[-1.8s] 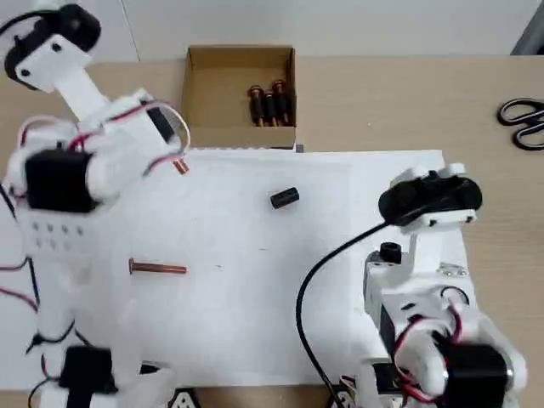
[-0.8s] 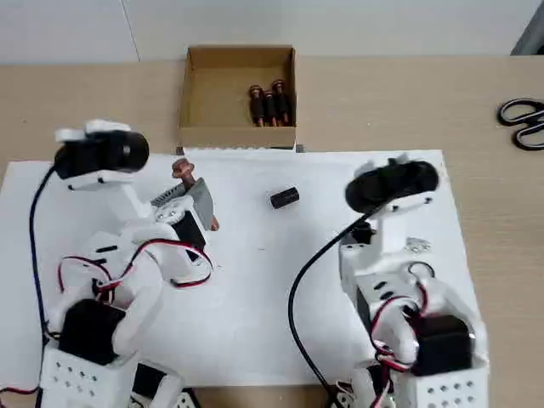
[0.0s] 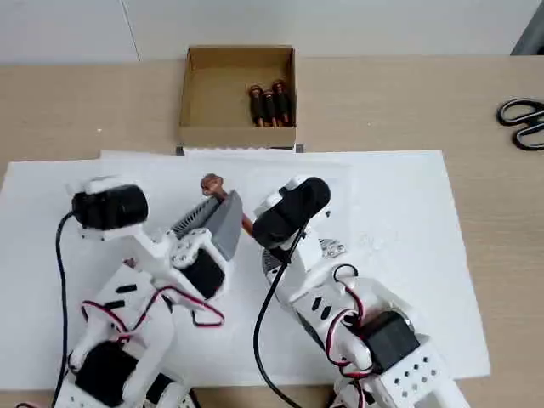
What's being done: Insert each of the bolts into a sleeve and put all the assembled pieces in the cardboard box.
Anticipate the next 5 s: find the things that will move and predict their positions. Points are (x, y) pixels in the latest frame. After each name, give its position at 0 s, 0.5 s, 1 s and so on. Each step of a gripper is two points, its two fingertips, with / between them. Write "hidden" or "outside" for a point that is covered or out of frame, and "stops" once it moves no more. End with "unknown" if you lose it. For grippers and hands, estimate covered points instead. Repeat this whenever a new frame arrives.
copper bolt: (231, 207) (239, 219) (242, 219) (246, 219) (250, 223) (264, 241) (266, 247) (273, 251) (284, 250) hidden hidden
left gripper: (218, 195)/(235, 190) (229, 207)/(246, 201) (232, 207)/(248, 203) (237, 208)/(252, 204) (241, 212)/(257, 209) (258, 229)/(273, 230) (257, 237)/(272, 241) (251, 230)/(277, 250) (244, 220)/(272, 251) (183, 197)/(190, 198) (162, 220)/(169, 221)
right gripper: (265, 250)/(288, 237) (252, 261)/(275, 247) (259, 265)/(280, 251) (263, 268)/(284, 253) (261, 268)/(283, 254) (263, 269)/(284, 255) (260, 269)/(281, 254) (264, 267)/(285, 253) (272, 263)/(293, 249) (286, 247)/(309, 235) (298, 178)/(321, 171)

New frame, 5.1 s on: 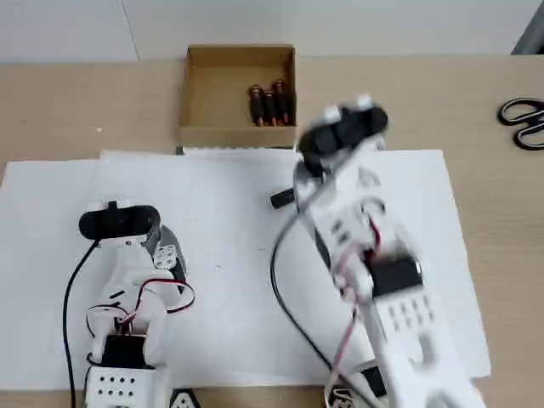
copper bolt: hidden (276, 71) hidden hidden (246, 81) stops
black sleeve: (314, 167) (275, 77) hidden hidden (235, 92) stops
black sleeve: (285, 198) (285, 198) (285, 198) (285, 198) (285, 198) (285, 198) (285, 198) (285, 198) (284, 198) (281, 199) (274, 202)
right gripper: (300, 164)/(324, 158) (264, 82)/(286, 76) (237, 85)/(258, 79) (228, 84)/(253, 74) (236, 104)/(269, 94) (244, 134)/(281, 130) (263, 167)/(294, 159) (273, 188)/(301, 178) (271, 192)/(299, 183) (271, 195)/(295, 191) (266, 193)/(286, 199)

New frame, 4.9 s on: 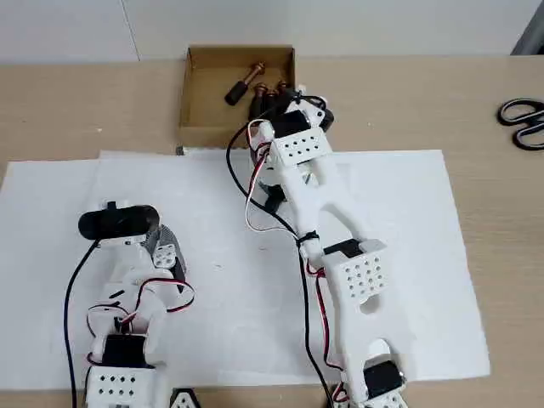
black sleeve: (275, 201) (270, 207) (266, 212) (259, 212) (270, 210) (309, 206) (348, 201) (389, 246) (408, 272) hidden hidden
left gripper: (157, 224)/(164, 224) (157, 224)/(164, 224) (157, 224)/(164, 224) (157, 224)/(164, 224) (156, 222)/(163, 223) (153, 219)/(161, 219) (149, 217)/(159, 216) (116, 214)/(125, 209) (118, 262)/(132, 256) (123, 270)/(147, 254) (125, 280)/(154, 259)
right gripper: (267, 191)/(287, 198) (261, 199)/(282, 204) (255, 206)/(276, 207) (250, 210)/(268, 203) (262, 211)/(278, 199) (299, 207)/(315, 193) (337, 203)/(351, 188) (378, 246)/(392, 231) (395, 268)/(410, 253) (387, 262)/(404, 247) (382, 259)/(400, 244)

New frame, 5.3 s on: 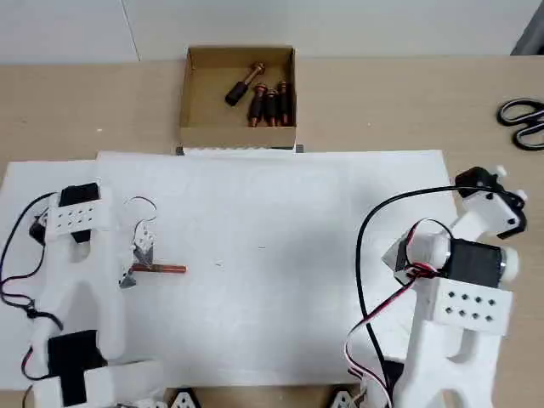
copper bolt: (155, 268) (155, 272) (150, 276) (167, 193) (235, 145) (239, 176) (241, 202) (252, 221) (256, 226) (256, 226) (259, 232)
black sleeve: hidden hidden hidden (388, 229) (360, 257) (309, 261) (283, 261) (277, 262) (276, 261) (278, 258) (277, 253)
left gripper: (122, 287)/(150, 269) (126, 286)/(150, 267) (125, 279)/(143, 269) (149, 187)/(160, 178) (217, 120)/(233, 118) (218, 155)/(236, 149) (218, 185)/(239, 181) (228, 203)/(249, 200) (232, 206)/(253, 205) (232, 207)/(253, 206) (238, 211)/(259, 211)
right gripper: (382, 259)/(400, 244) (382, 259)/(400, 244) (382, 259)/(400, 244) (371, 232)/(400, 235) (344, 263)/(372, 252) (298, 271)/(321, 257) (273, 273)/(296, 258) (269, 275)/(290, 259) (269, 275)/(290, 259) stops

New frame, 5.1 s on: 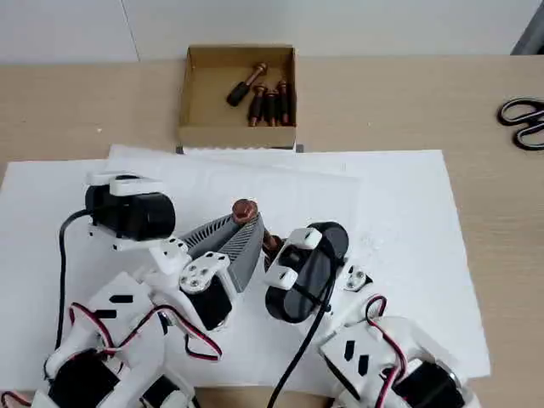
copper bolt: (260, 233) (273, 257) (280, 262) (287, 257) (305, 249) (331, 237) (338, 234) (344, 196) (307, 133) (258, 65) (249, 74)
black sleeve: (276, 252) hidden hidden hidden hidden (338, 239) (339, 240) (346, 204) (308, 138) (258, 66) (248, 75)
left gripper: (240, 212)/(260, 212) (257, 240)/(277, 242) (241, 239)/(281, 266) (209, 220)/(265, 239) (175, 220)/(205, 228) (158, 228)/(165, 229) (160, 229)/(167, 230) (146, 230)/(154, 232) (147, 230)/(156, 232) (154, 230)/(162, 231) (154, 230)/(162, 231)
right gripper: (269, 271)/(290, 255) (267, 273)/(288, 257) (271, 273)/(292, 257) (275, 268)/(297, 252) (292, 257)/(316, 245) (317, 239)/(343, 232) (324, 232)/(351, 228) (328, 197)/(356, 194) (292, 137)/(317, 132) (246, 74)/(268, 65) (239, 85)/(260, 76)

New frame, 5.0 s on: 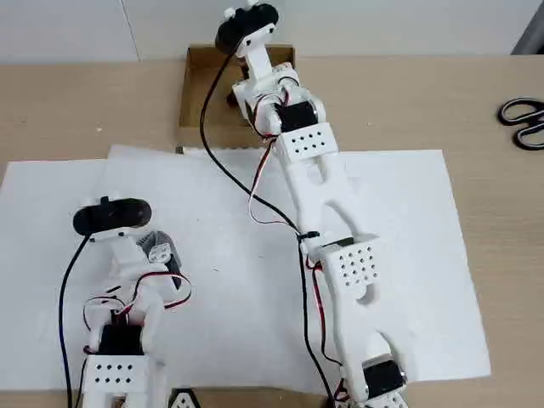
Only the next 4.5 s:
copper bolt: (249, 74) hidden hidden (260, 97) stops
black sleeve: (248, 75) hidden (259, 118) stops
right gripper: (239, 85)/(260, 76) (237, 91)/(272, 75) (247, 86)/(282, 67) (283, 86)/(314, 76) (346, 91)/(374, 87) (388, 168)/(408, 168) (384, 236)/(400, 237) (377, 249)/(391, 249) (370, 262)/(383, 261) (370, 268)/(383, 266)

